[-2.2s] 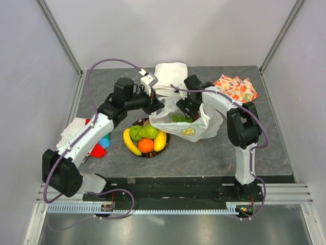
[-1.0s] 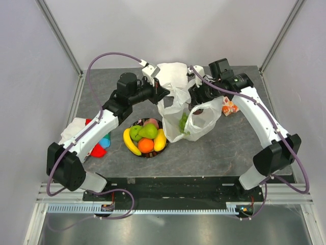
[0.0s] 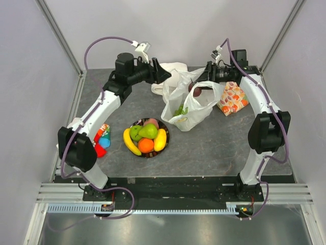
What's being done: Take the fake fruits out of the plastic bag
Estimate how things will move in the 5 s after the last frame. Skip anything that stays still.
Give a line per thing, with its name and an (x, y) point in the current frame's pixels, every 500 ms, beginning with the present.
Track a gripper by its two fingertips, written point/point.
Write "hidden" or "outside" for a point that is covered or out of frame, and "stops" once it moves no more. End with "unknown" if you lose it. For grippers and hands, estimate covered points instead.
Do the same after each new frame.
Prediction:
white plastic bag: (192, 100) (194, 92) (193, 97) (194, 99) (197, 97) (209, 91) (214, 86) (212, 87) (208, 90) (198, 101) (192, 108)
dark red fruit: (195, 89) (193, 82) (194, 84) (195, 87) (194, 85) (188, 78) (186, 76) (174, 80) (153, 91) (138, 100) (140, 105)
green grape bunch: (181, 112) (183, 104) (182, 107) (184, 108) (187, 107) (198, 103) (204, 100) (206, 100) (205, 100) hidden hidden
robot's left gripper: (163, 72)/(171, 74) (180, 82)/(182, 88) (183, 83)/(187, 85) (190, 88)/(195, 88) (196, 89)/(198, 89) (189, 84)/(193, 84) (187, 80)/(190, 81) (175, 73)/(178, 75) (151, 92)/(155, 97) (136, 100)/(139, 106) (137, 106)/(140, 109)
robot's right gripper: (192, 85)/(196, 88) (192, 77)/(194, 80) (192, 81)/(195, 84) (193, 82)/(196, 85) (193, 80)/(196, 85) (205, 65)/(210, 69) (205, 66)/(211, 69) (196, 87)/(197, 92) (199, 76)/(199, 76) (194, 85)/(202, 79) (193, 89)/(203, 84)

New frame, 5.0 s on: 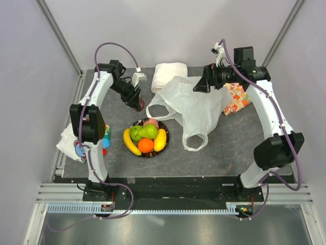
dark red fruit: (140, 105) (141, 107) (141, 118) stops
robot's left gripper: (137, 106)/(140, 109) (139, 108)/(142, 111) (139, 120)/(141, 122) (139, 123)/(141, 125) (138, 122)/(142, 124) (137, 121)/(142, 124) (136, 120)/(142, 122) (135, 114)/(141, 118) (139, 98)/(146, 104) (145, 97)/(155, 102) (148, 101)/(156, 105)
robot's right gripper: (194, 89)/(203, 84) (192, 89)/(202, 84) (192, 89)/(203, 84) (192, 89)/(203, 84) (192, 89)/(203, 84) (192, 89)/(203, 84) (192, 90)/(202, 85) (192, 89)/(203, 83) (181, 92)/(189, 82) (171, 113)/(177, 104) (168, 117)/(177, 111)

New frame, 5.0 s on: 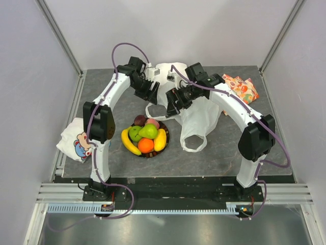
white plastic bag: (191, 108) (197, 99) (205, 96) (207, 97) (207, 100) (207, 97) (206, 94) (208, 97) (205, 98) (199, 103) (190, 110)
green grape bunch: hidden hidden hidden hidden (195, 111) (193, 109) (192, 107) (197, 104) (197, 101) (183, 106) (157, 114)
robot's left gripper: (147, 100)/(157, 104) (152, 102)/(155, 103) (174, 91)/(174, 91) (180, 91)/(180, 91) (173, 106)/(173, 106) (171, 104)/(171, 104) (171, 105)/(171, 105) (172, 102)/(172, 102) (172, 99)/(172, 99) (161, 86)/(173, 92) (118, 74)/(136, 81)
robot's right gripper: (166, 116)/(175, 110) (189, 101)/(202, 95) (187, 90)/(197, 79) (190, 120)/(196, 111) (196, 117)/(200, 111) (198, 117)/(205, 110) (198, 116)/(202, 112) (199, 106)/(200, 105) (201, 101)/(201, 101) (189, 100)/(189, 100) (162, 110)/(162, 109)

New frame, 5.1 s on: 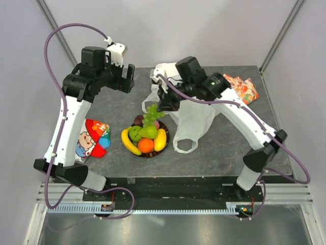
white plastic bag: (189, 111) (194, 109) (193, 109) (192, 109) (191, 109) (191, 109) (191, 109) (190, 110) (189, 111) (194, 106) (194, 105)
green grape bunch: (152, 115) (135, 122) (140, 119) (143, 125) (142, 129) (141, 130) stops
robot's left gripper: (116, 77)/(134, 83) (107, 86)/(124, 91) (106, 91)/(123, 96) (101, 95)/(119, 99) (104, 96)/(121, 100) (107, 96)/(123, 100) (109, 96)/(125, 99) (111, 95)/(126, 98) (112, 92)/(128, 95) stops
robot's right gripper: (157, 110)/(157, 109) (137, 116)/(137, 116) (141, 115)/(141, 114) (142, 123)/(142, 122) (142, 129)/(143, 126) (142, 132)/(144, 124) (144, 131)/(147, 118) (152, 119)/(159, 103) (174, 97)/(186, 85) (199, 102)/(213, 96) (190, 93)/(203, 86)

